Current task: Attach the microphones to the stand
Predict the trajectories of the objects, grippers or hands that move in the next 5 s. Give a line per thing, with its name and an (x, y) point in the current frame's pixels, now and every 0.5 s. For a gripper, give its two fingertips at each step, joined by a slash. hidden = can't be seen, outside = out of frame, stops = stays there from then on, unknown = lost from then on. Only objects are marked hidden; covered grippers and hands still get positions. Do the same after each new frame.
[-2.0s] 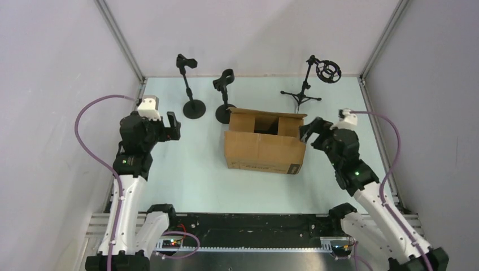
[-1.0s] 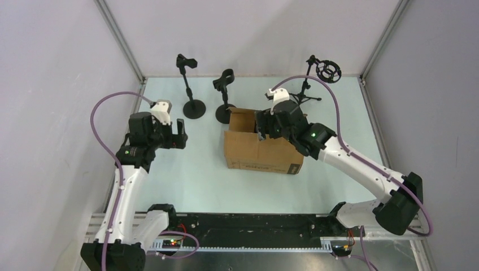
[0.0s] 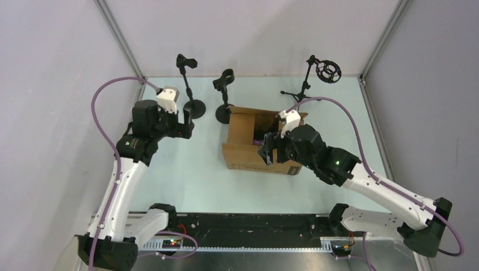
brown cardboard box: (264, 141) (264, 138) (275, 128) (272, 135) (271, 138) (269, 139) (267, 141) (257, 148) (245, 155) (242, 158) (241, 161)
black microphone with orange end: (265, 136) (265, 136) (277, 131) (271, 145) (270, 147) (269, 147) (267, 146) (257, 145) (245, 153) (243, 156) (242, 159)
purple glitter microphone: (266, 144) (266, 144) (274, 140) (270, 153) (269, 154) (268, 155) (266, 155) (257, 154) (244, 162) (242, 165) (241, 168)
turquoise microphone: hidden (260, 153) (265, 152) (263, 158) (262, 160) (261, 160) (259, 159) (251, 159) (240, 168) (238, 173) (237, 176)
robot's left gripper: (171, 120)/(194, 125) (192, 109)/(213, 117) (225, 114)/(244, 124) (228, 120)/(246, 132) (249, 115)/(267, 129) (242, 128)/(257, 142) (223, 122)/(241, 135) (223, 133)/(223, 133) (209, 141)/(209, 141) (206, 149)/(206, 149) (204, 149)/(204, 149)
robot's right gripper: (258, 152)/(275, 144) (256, 169)/(272, 164) (260, 163)/(276, 163) (260, 171)/(280, 167) (262, 175)/(282, 170) (263, 179)/(283, 173) (264, 173)/(285, 169) (250, 169)/(268, 165) (231, 173)/(249, 166) (233, 172)/(252, 169) (256, 163)/(278, 161)

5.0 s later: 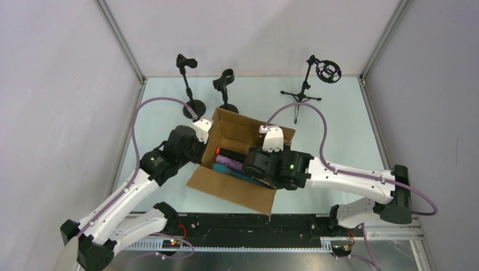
brown cardboard box: (241, 160) (237, 164) (236, 166) (235, 167) (235, 168) (236, 170) (237, 171) stops
black microphone with orange end: (242, 159) (239, 159) (239, 159) (237, 159) (236, 159) (239, 161) (243, 162) (244, 162) (246, 162) (264, 153) (292, 144)
purple glitter microphone: (242, 168) (238, 168) (236, 168) (235, 168) (233, 168) (236, 170) (238, 172) (238, 172) (236, 175) stops
turquoise microphone: (237, 176) (232, 176) (230, 176) (228, 176) (226, 175) (227, 176) (229, 177) (228, 177) (226, 179) stops
robot's right gripper: (257, 165)/(278, 162) (235, 160)/(255, 154) (244, 165)/(260, 157) (272, 185)/(288, 178) (274, 196)/(290, 192) (230, 169)/(247, 161) (238, 160)/(250, 154) (243, 167)/(254, 161) (244, 165)/(249, 161) (244, 162)/(251, 157) (302, 144)/(311, 145)

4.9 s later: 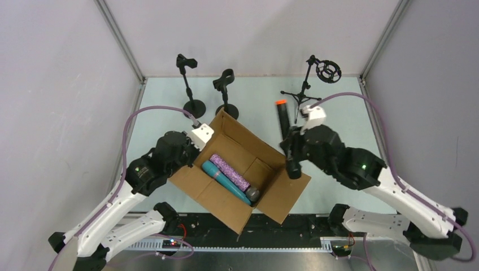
black microphone with orange end: (288, 140) (300, 152) (308, 160) stops
purple glitter microphone: (235, 177) (235, 177) (234, 177) (234, 177) (234, 177) (234, 177) (235, 177) (235, 177) (235, 176) (236, 175) (242, 164)
robot's right gripper: (281, 144)/(290, 142) (307, 157)/(316, 158) (308, 162)/(316, 162) (303, 164)/(315, 165) (296, 154)/(316, 156) (253, 135)/(275, 128) (225, 172)/(239, 162) (224, 179)/(237, 171) (230, 177)/(242, 170) (231, 180)/(243, 173) (237, 170)/(245, 165)

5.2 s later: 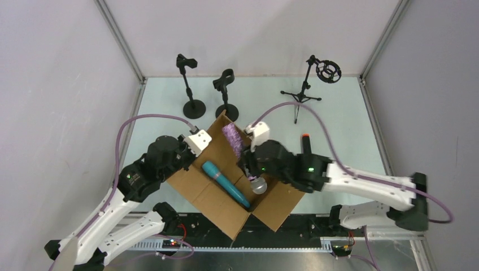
purple glitter microphone: (245, 159) (313, 137) (326, 156) (327, 152) (324, 156) stops
turquoise microphone: (225, 183) (225, 183) (225, 183) (225, 183) (225, 183) (225, 183) (225, 183) (225, 183) (225, 185) (231, 180) (246, 162)
robot's right gripper: (239, 162)/(248, 157) (308, 137)/(318, 139) (321, 157)/(331, 160) (324, 154)/(333, 154) (318, 158)/(332, 159) (310, 141)/(329, 144) (243, 129)/(264, 120) (223, 181)/(238, 170) (215, 186)/(229, 176) (221, 184)/(227, 179) (233, 164)/(240, 159)

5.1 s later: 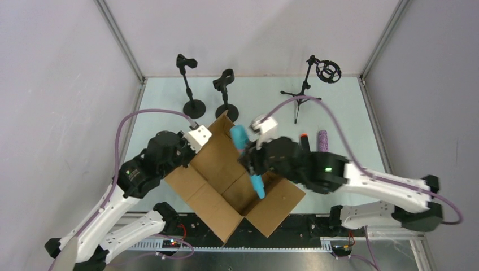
brown cardboard box: (231, 179) (189, 113) (165, 105) (115, 120) (120, 160) (132, 159) (154, 140) (146, 141) (139, 151) (129, 184) (130, 186)
turquoise microphone: (248, 160) (305, 144) (299, 163) (290, 163) (291, 162) (293, 164) (297, 165) (295, 167) (293, 170) (282, 172) (274, 175)
robot's left gripper: (194, 144)/(194, 144) (160, 116)/(160, 116) (105, 105)/(105, 105) (80, 121)/(80, 121) (105, 109)/(105, 109) (115, 112)/(116, 112) (129, 90)/(130, 90) (116, 113)/(117, 114) (111, 130)/(135, 136) (133, 138)/(157, 149) (169, 136)/(180, 159)
robot's right gripper: (239, 158)/(247, 153) (297, 137)/(306, 135) (292, 153)/(301, 153) (286, 154)/(294, 154) (285, 154)/(293, 153) (287, 156)/(295, 156) (292, 157)/(300, 157) (291, 158)/(301, 159) (285, 153)/(307, 154) (259, 155)/(280, 151) (241, 161)/(262, 156)

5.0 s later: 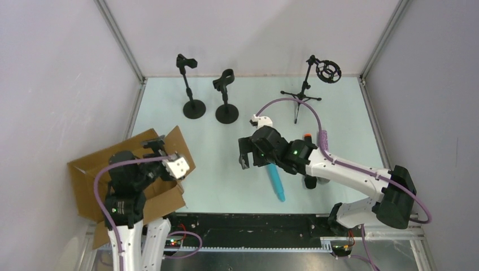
brown cardboard box: (129, 186) (131, 187) (129, 186) (125, 182) (123, 158) (123, 146) (126, 145) (129, 145) stops
turquoise microphone: (275, 174) (269, 176) (264, 177) (261, 178) (260, 178) (260, 178) (260, 178) (260, 178) (261, 178) (263, 178) (272, 174)
robot's left gripper: (165, 136)/(179, 157) (191, 144)/(187, 166) (176, 116)/(178, 139) (169, 115)/(178, 138) (164, 113)/(177, 136) (163, 113)/(176, 136) (163, 113)/(181, 133) (161, 95)/(184, 110) (169, 58)/(189, 73) (178, 69)/(196, 79) (175, 70)/(192, 79)
robot's right gripper: (240, 160)/(261, 155) (241, 181)/(261, 175) (208, 188)/(218, 182) (176, 194)/(180, 192) (166, 173)/(173, 172) (161, 144)/(171, 144) (170, 158)/(182, 157) (205, 159)/(220, 155) (231, 177)/(247, 172) (239, 178)/(255, 173) (240, 177)/(256, 171)

